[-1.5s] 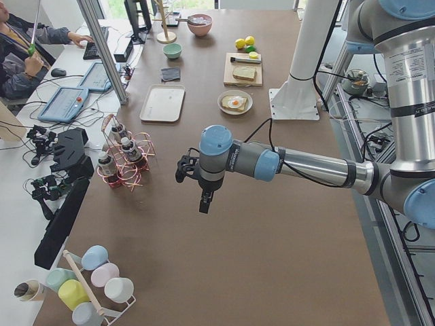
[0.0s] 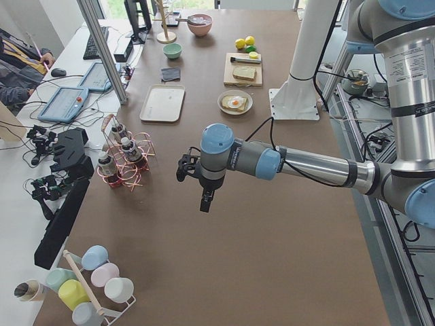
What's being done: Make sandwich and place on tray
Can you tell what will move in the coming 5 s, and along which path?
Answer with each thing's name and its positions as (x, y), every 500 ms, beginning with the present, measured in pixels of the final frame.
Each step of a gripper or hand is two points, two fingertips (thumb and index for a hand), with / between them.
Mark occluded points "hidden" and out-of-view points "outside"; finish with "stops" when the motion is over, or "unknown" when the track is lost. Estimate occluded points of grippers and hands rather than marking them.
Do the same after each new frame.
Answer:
plain bread slice: (244, 73) (244, 73) (244, 73) (244, 73) (244, 73) (244, 73) (243, 73) (242, 73) (240, 77) (237, 87) (235, 95)
robot's left gripper: (205, 210)/(211, 188) (203, 207)/(209, 186) (200, 204)/(206, 183) (199, 205)/(206, 183) (200, 205)/(205, 184) (199, 205)/(205, 183) (199, 202)/(205, 180) (201, 199)/(206, 179) (203, 201)/(208, 180) stops
robot's right gripper: (219, 7)/(217, 2) (220, 14)/(218, 10) (223, 31)/(223, 28) (229, 52)/(231, 48) (238, 69)/(239, 64) (241, 74)/(242, 70) (241, 74)/(242, 71) (239, 69)/(239, 69) (237, 72)/(237, 72) (236, 81)/(236, 81) (231, 92)/(231, 91)

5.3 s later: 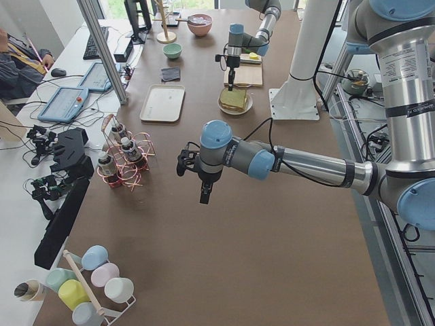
plain bread slice: (233, 98) (232, 100) (232, 100) (232, 100) (232, 100) (232, 100) (232, 100) (229, 98) (227, 97) (210, 96) (182, 97)
round white plate: (235, 103) (235, 103) (235, 103) (235, 103) (235, 103) (235, 103) (234, 102) (232, 101) (229, 99) (211, 98) (183, 99)
bread slice with fried egg: (235, 103) (235, 103) (235, 103) (235, 103) (235, 103) (235, 103) (234, 103) (231, 101) (228, 100) (211, 99) (182, 99)
robot's left gripper: (204, 201)/(208, 180) (205, 196)/(209, 176) (208, 153)/(210, 135) (225, 127)/(227, 112) (233, 119)/(234, 108) (233, 120)/(234, 111) (236, 118)/(236, 111) (237, 117)/(237, 113) (233, 113)/(233, 112) (212, 107)/(212, 107) (183, 109)/(183, 109)
robot's right gripper: (229, 93)/(230, 93) (228, 94)/(228, 93) (222, 81)/(225, 80) (211, 63)/(215, 61) (211, 55)/(214, 53) (212, 55)/(215, 53) (212, 55)/(214, 53) (212, 55)/(215, 54) (212, 55)/(214, 53) (212, 55)/(215, 53) (215, 52)/(218, 50)

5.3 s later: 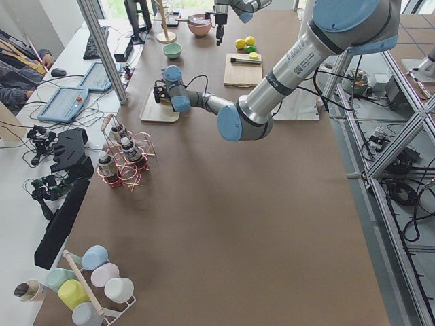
robot's left gripper: (175, 110)/(175, 110) (170, 111)/(170, 110) (168, 112)/(168, 108) (178, 112)/(176, 100) (193, 112)/(191, 98) (205, 126)/(205, 110) (202, 154)/(206, 136) (191, 182)/(199, 164) (185, 208)/(195, 189) (193, 225)/(203, 203) (204, 233)/(213, 209)
robot's right gripper: (218, 48)/(221, 46) (220, 46)/(222, 44) (220, 46)/(222, 44) (220, 45)/(222, 43) (221, 37)/(223, 35) (225, 28)/(225, 24) (225, 15)/(224, 10) (224, 9)/(223, 3) stops

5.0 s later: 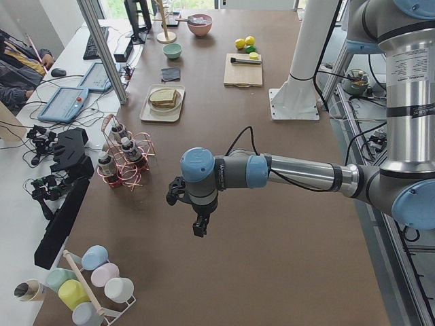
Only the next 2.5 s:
hand on the left: outside (29, 90)/(33, 91) (30, 83)/(35, 85) (31, 74)/(36, 78) (36, 68)/(43, 72) (39, 65)/(48, 69)
hand on the right: (43, 64)/(47, 69) (42, 63)/(46, 69) (50, 57)/(56, 60) (61, 48)/(67, 49) (73, 44)/(80, 40) (80, 43)/(88, 37)
robot's left gripper: (204, 233)/(213, 209) (205, 238)/(213, 213) (213, 238)/(220, 212) (216, 237)/(223, 212) (208, 228)/(217, 204) (206, 223)/(215, 199)

